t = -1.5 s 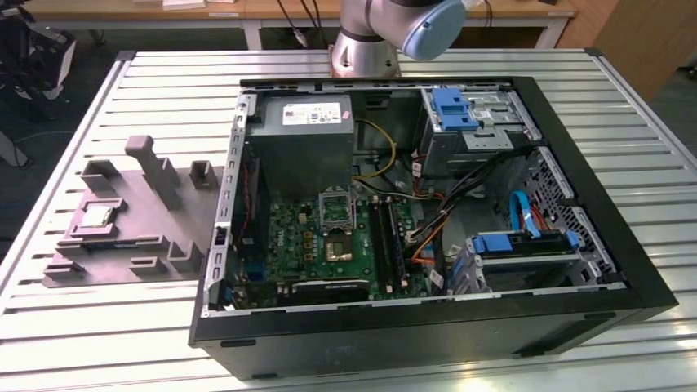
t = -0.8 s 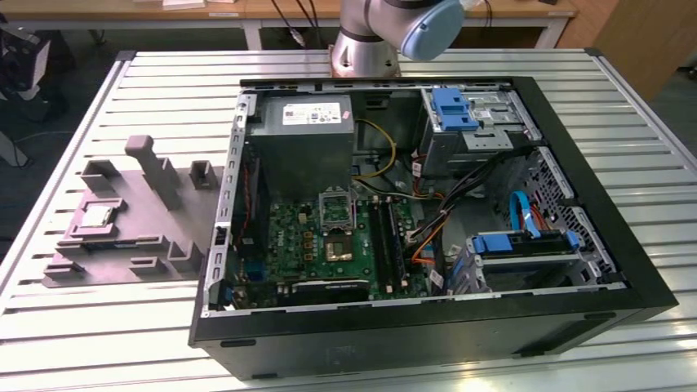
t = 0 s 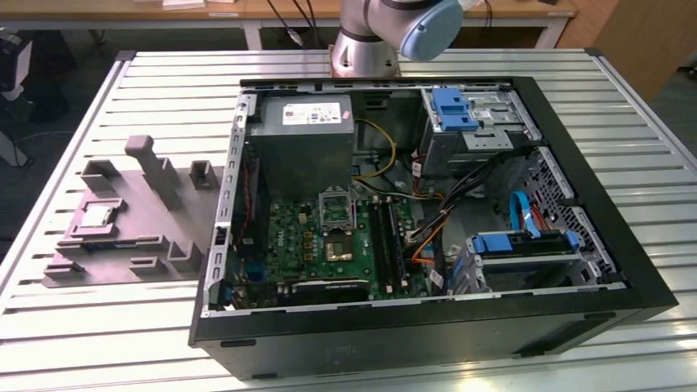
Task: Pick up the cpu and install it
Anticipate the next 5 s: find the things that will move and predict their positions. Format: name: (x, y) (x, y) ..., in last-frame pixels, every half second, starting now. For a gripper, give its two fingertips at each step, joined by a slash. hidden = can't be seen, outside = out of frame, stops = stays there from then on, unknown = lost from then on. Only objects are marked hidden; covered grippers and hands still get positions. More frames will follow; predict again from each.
gripper: (25, 127)/(24, 127) (19, 127)/(19, 127) (19, 127)/(18, 127) (18, 127)/(18, 127) (18, 127)/(18, 127) (22, 127)/(14, 127) (30, 126)/(6, 127) (36, 125)/outside stops

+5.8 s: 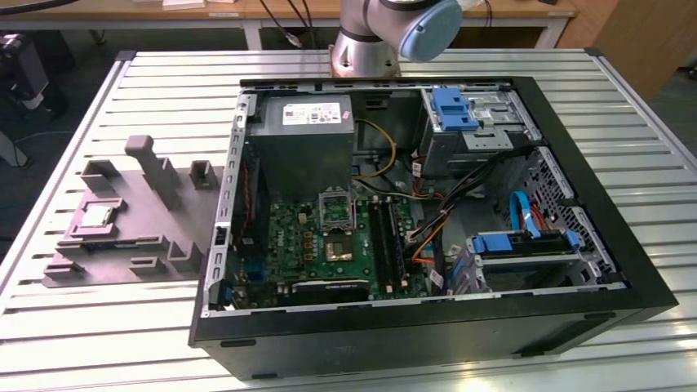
gripper: (43, 134)/(6, 135) (45, 136)/(8, 138) (47, 139)/(9, 141) (49, 142)/(12, 144) (53, 146)/(16, 149) (55, 149)/(18, 151) (55, 149)/(18, 151) (56, 151)/(20, 153) (58, 154)/(21, 156) (60, 157)/(24, 159) (61, 158)/(25, 161)

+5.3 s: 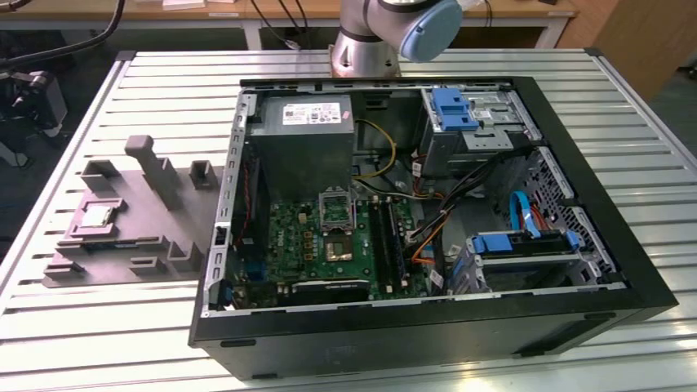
gripper: (62, 160)/(26, 162) (64, 163)/(28, 165) (65, 165)/(30, 168) (65, 167)/(30, 169) (66, 169)/(31, 171) (67, 169)/(32, 172) (67, 170)/(33, 172) (69, 171)/(34, 174) (71, 174)/(36, 176) stops

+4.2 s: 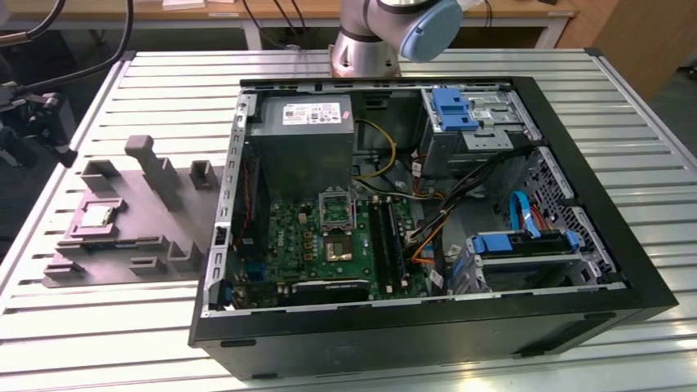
gripper: (72, 174)/(37, 176) (73, 176)/(39, 178) (75, 179)/(41, 181) (76, 182)/(42, 184) (79, 185)/(45, 187) (81, 189)/(48, 191) (85, 192)/(50, 195) (87, 194)/(49, 196) (87, 194)/(49, 196) (89, 195)/(51, 198) (91, 198)/(53, 200)

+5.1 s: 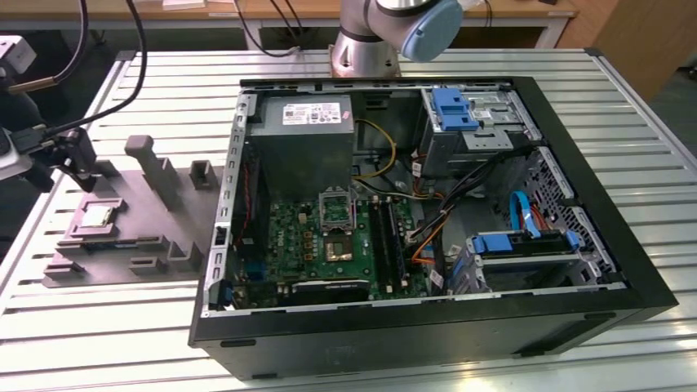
gripper: (92, 199)/(54, 201) (94, 202)/(56, 204) (95, 205)/(58, 207) (98, 208)/(61, 210) (100, 211)/(64, 213) (103, 213)/(67, 216) (104, 215)/(68, 218) (104, 215)/(68, 218) (102, 216)/(72, 218) stops

